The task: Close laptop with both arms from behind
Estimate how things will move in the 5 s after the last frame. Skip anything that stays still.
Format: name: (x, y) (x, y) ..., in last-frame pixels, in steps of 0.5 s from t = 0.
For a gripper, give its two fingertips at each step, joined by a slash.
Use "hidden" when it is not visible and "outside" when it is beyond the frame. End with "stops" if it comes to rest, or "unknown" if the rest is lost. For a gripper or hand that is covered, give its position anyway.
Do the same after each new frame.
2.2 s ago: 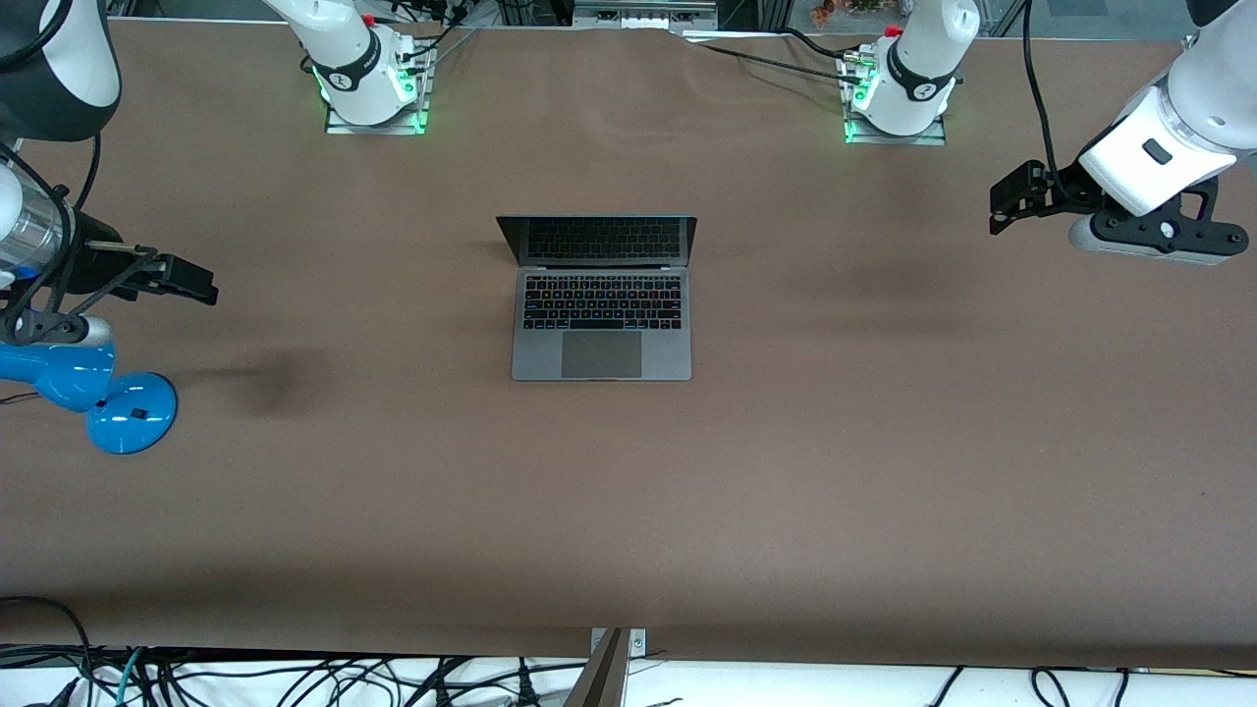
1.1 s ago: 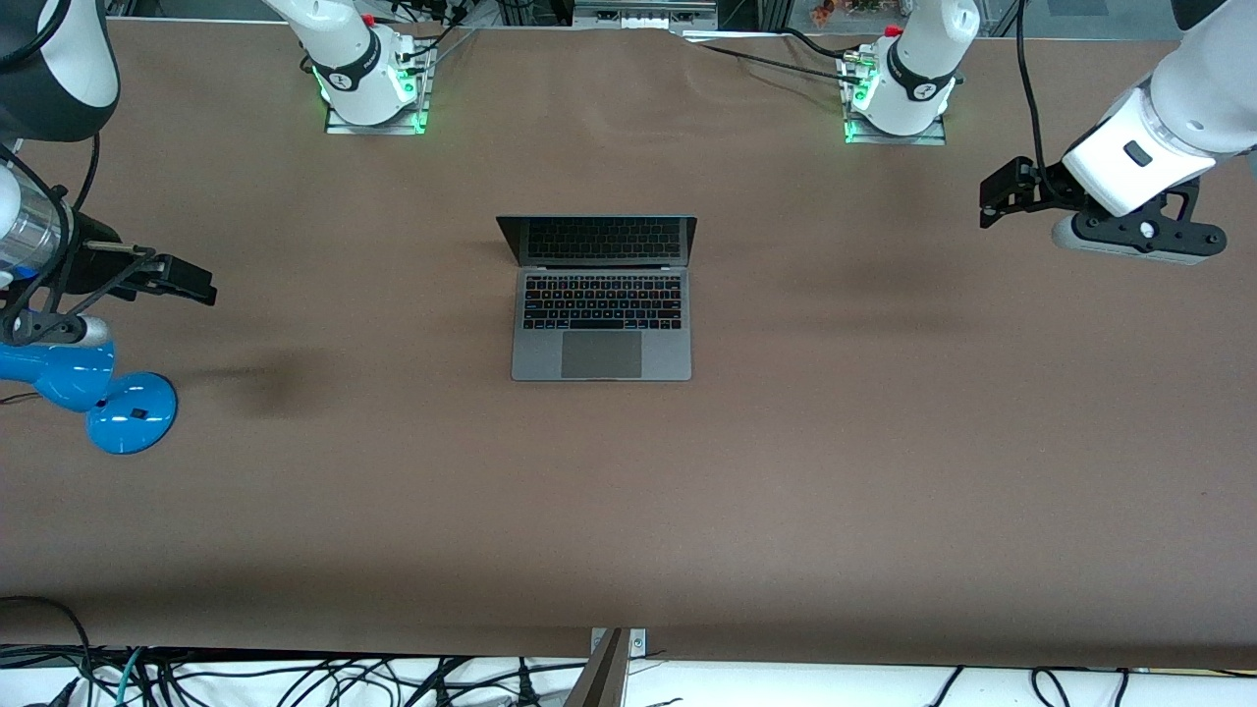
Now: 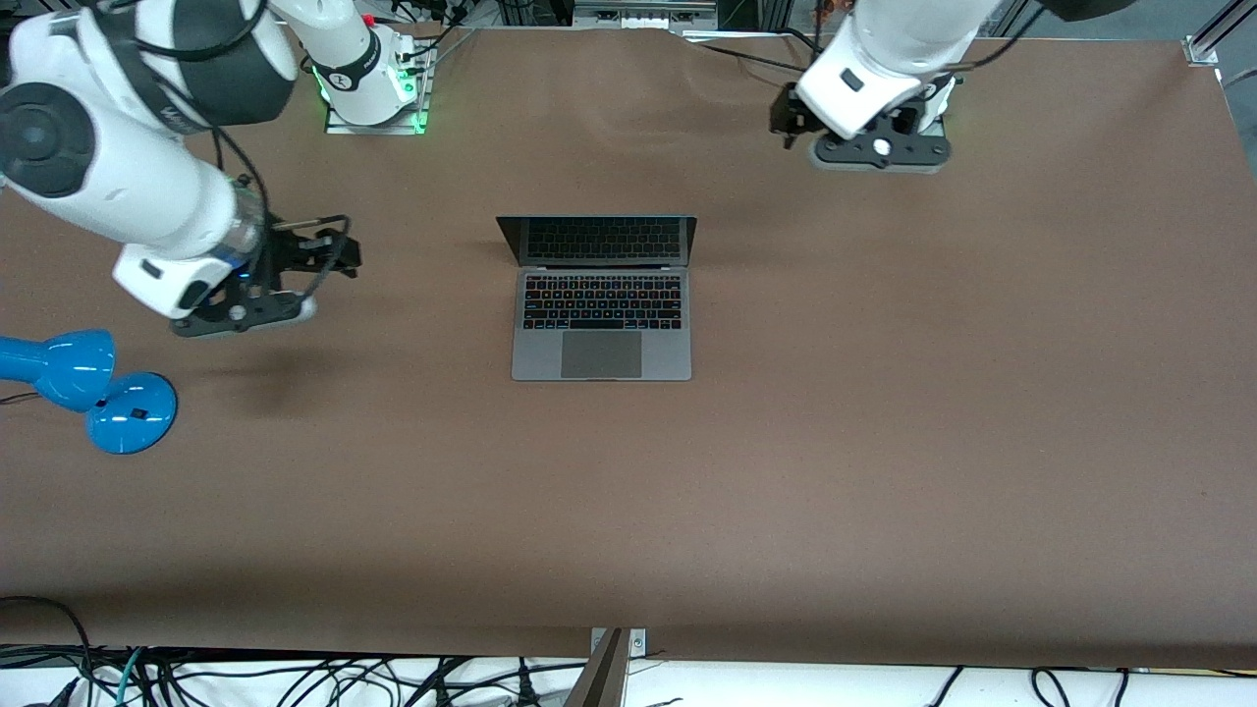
robot's left gripper: (790, 144)/(863, 145) (716, 126)/(771, 122) (693, 131)/(697, 131) (678, 147)/(678, 147) (672, 165)/(672, 165) (676, 199)/(676, 199) (680, 219)/(681, 219) (682, 235)/(683, 235) (681, 251)/(682, 251) (684, 269)/(685, 269) (686, 277)/(686, 277)
robot's right gripper: (279, 284)/(348, 272) (392, 259)/(435, 252) (480, 223)/(488, 223) (508, 209)/(508, 209) (515, 192)/(515, 192) (514, 192)/(515, 192) (521, 206)/(521, 206) (519, 223)/(520, 223) (527, 248)/(527, 248) (516, 268)/(516, 268) (517, 287)/(517, 287)

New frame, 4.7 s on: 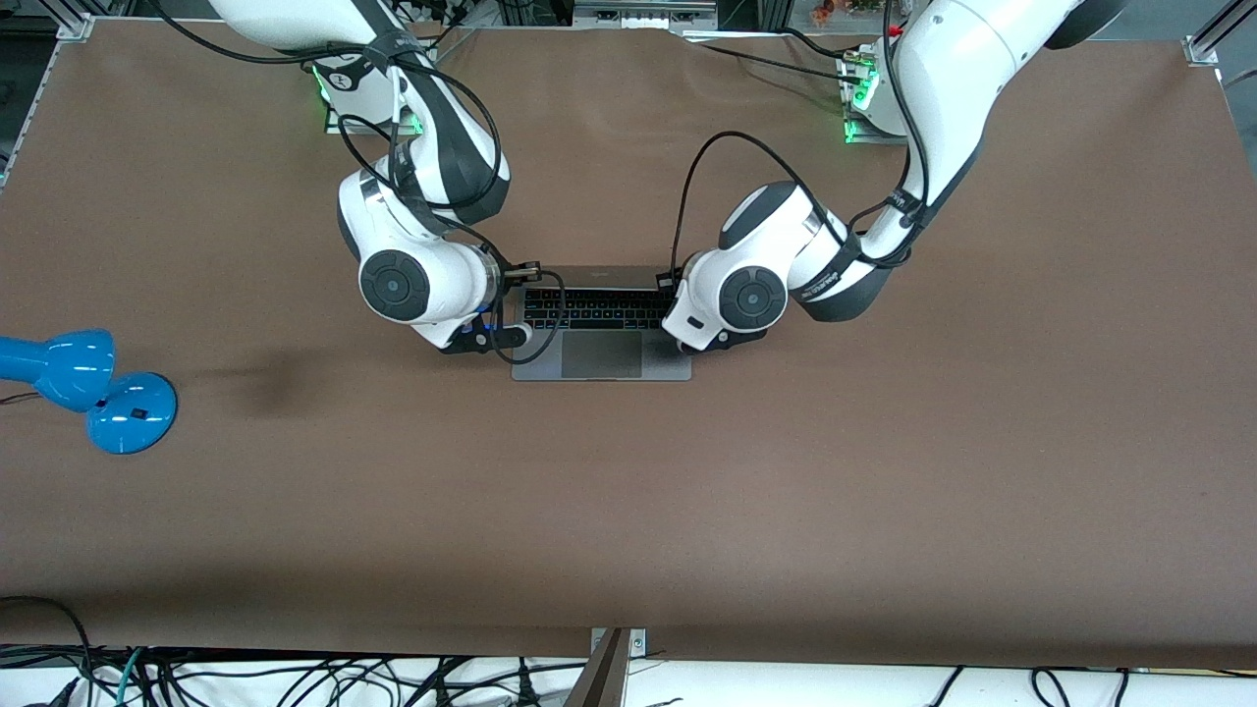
robot's left gripper: (686, 270)/(687, 270) (686, 279)/(686, 279) (685, 284)/(686, 284) (685, 297)/(685, 297) (683, 317)/(684, 317) (683, 328)/(683, 328) (684, 336)/(685, 335) (682, 342)/(682, 342) stops
robot's right gripper: (516, 274)/(517, 274) (516, 291)/(516, 291) (519, 308)/(519, 308) (520, 317)/(520, 317) (521, 323)/(521, 323) (519, 337)/(519, 336) (518, 349)/(518, 349) (517, 356)/(518, 356) (518, 362)/(518, 362) stops

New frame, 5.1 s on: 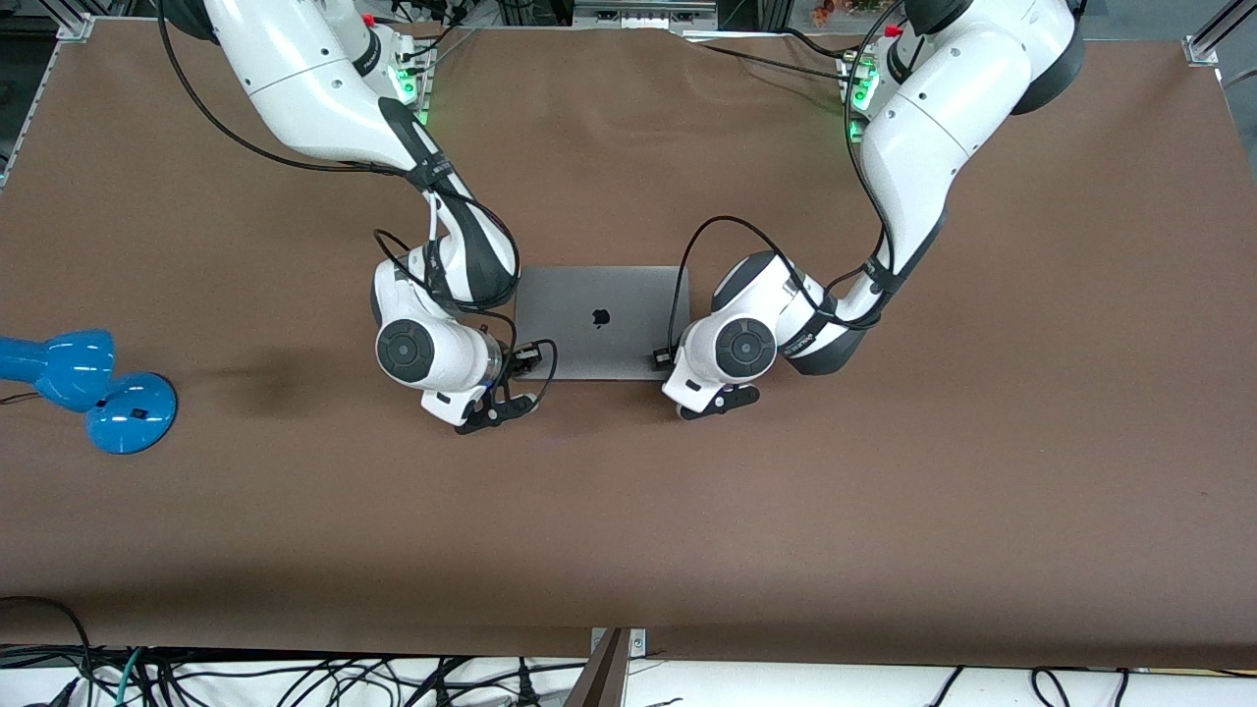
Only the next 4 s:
robot's left gripper: (680, 351)/(681, 351) (671, 361)/(696, 354) (688, 352)/(741, 341) (723, 305)/(785, 295) (796, 252)/(867, 248) (892, 186)/(967, 184) (965, 144)/(1041, 149) (1010, 153)/(1091, 158) (1031, 175)/(1114, 178)
robot's right gripper: (517, 370)/(525, 367) (495, 386)/(538, 370) (432, 368)/(488, 354) (331, 338)/(399, 332) (200, 299)/(277, 302) (136, 244)/(215, 254) (109, 206)/(188, 215) stops

